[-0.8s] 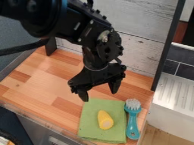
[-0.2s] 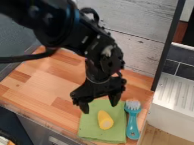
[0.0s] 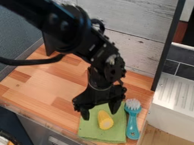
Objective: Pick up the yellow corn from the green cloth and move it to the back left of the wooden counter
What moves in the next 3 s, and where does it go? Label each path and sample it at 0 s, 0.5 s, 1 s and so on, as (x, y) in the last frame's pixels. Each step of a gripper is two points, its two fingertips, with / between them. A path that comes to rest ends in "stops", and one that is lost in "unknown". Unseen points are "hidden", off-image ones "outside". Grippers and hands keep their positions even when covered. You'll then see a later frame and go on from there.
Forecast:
yellow corn: (105, 120) (107, 119) (105, 114) (93, 90) (77, 67) (67, 63) (62, 65)
black robot gripper: (87, 120)/(113, 114) (96, 124)/(116, 120) (97, 121)/(114, 117) (86, 97)/(102, 92) (71, 73)/(85, 68) (61, 69)/(75, 64) (56, 71)/(70, 65)

